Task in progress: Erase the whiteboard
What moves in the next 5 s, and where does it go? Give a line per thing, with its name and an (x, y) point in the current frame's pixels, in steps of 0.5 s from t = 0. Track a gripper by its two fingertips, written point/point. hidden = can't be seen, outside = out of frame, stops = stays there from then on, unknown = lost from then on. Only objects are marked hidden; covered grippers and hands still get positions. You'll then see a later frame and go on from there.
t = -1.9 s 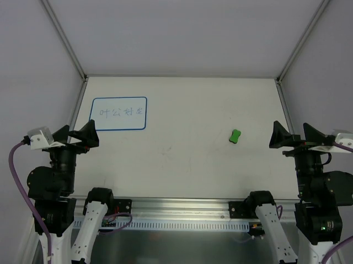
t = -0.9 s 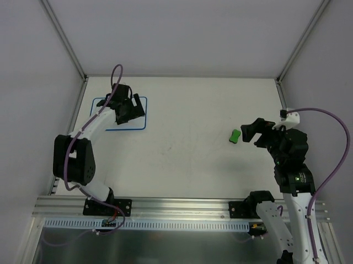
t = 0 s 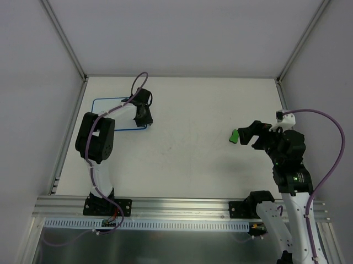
blue-framed whiteboard: (120, 113) (142, 129) (172, 149) (172, 149) (172, 149) (172, 149) (172, 149) (172, 149) (173, 148) stops
green eraser: (235, 136) (235, 136) (235, 136) (235, 136) (235, 136) (235, 136) (224, 135) (201, 135) (192, 140) (175, 145) (195, 138)
robot's left gripper: (146, 126)/(150, 124) (174, 136)/(174, 136) (206, 153)/(214, 153) (175, 125)/(193, 123) (131, 149)/(148, 143) (130, 152)/(146, 146) (135, 153)/(144, 149) (139, 151)/(141, 150) (142, 149)/(142, 149) stops
robot's right gripper: (239, 129)/(258, 131) (240, 130)/(258, 132) (238, 132)/(255, 137) (234, 133)/(252, 141) (232, 132)/(242, 137) (232, 135)/(239, 138) (225, 134)/(230, 135) (197, 133)/(202, 133) (191, 142)/(196, 141) (167, 146)/(172, 145) (199, 137)/(204, 137)

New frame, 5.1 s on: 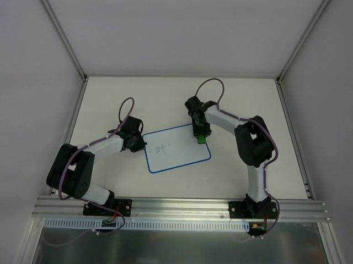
blue-framed whiteboard: (175, 148) (175, 148) (177, 148) (178, 150) (179, 151) (186, 150) (190, 150) (192, 150) (193, 150) stops
green eraser: (201, 136) (172, 142) (201, 139) (195, 144) (167, 148) (187, 147) (179, 148) (181, 153) (191, 153) (182, 150) (215, 146)
robot's left gripper: (144, 148)/(144, 148) (145, 148)/(145, 148) (146, 147)/(146, 147) (147, 148)/(147, 148) (148, 148)/(148, 148) (154, 148)/(154, 148) (158, 147)/(158, 147) stops
robot's right gripper: (198, 137)/(203, 137) (170, 144)/(175, 143) (199, 140)/(204, 140) (192, 145)/(197, 144) (164, 150)/(169, 148) (190, 146)/(195, 145) (172, 150)/(177, 149) (173, 153)/(178, 152) (191, 154)/(196, 154) (174, 152)/(179, 152) (212, 146)/(217, 147)

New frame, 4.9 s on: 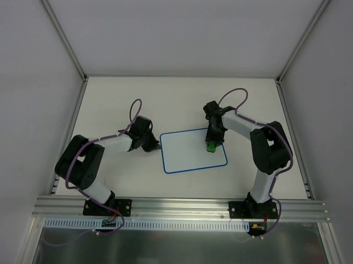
blue-framed whiteboard: (193, 150) (203, 150) (204, 151) (197, 152) (195, 152) stops
green eraser: (212, 145) (224, 148) (226, 149) (219, 148) (216, 147) (219, 145) (234, 138) (245, 135) (250, 137) stops
robot's left gripper: (160, 147)/(160, 147) (159, 148)/(159, 148) (157, 148)/(162, 145) (165, 144)/(172, 141) (159, 147)/(164, 145) (162, 145)/(162, 145) (162, 145)/(162, 145) (161, 144)/(161, 144) (157, 143)/(163, 141) (145, 111)/(164, 108) (84, 102)/(109, 101)
robot's right gripper: (209, 145)/(214, 146) (225, 149)/(229, 151) (225, 149)/(229, 151) (215, 148)/(220, 149) (213, 147)/(218, 148) (216, 147)/(220, 148) (226, 146)/(230, 148) (243, 132)/(248, 134) (243, 134)/(257, 138) (261, 104)/(282, 112) (287, 113)/(315, 119)

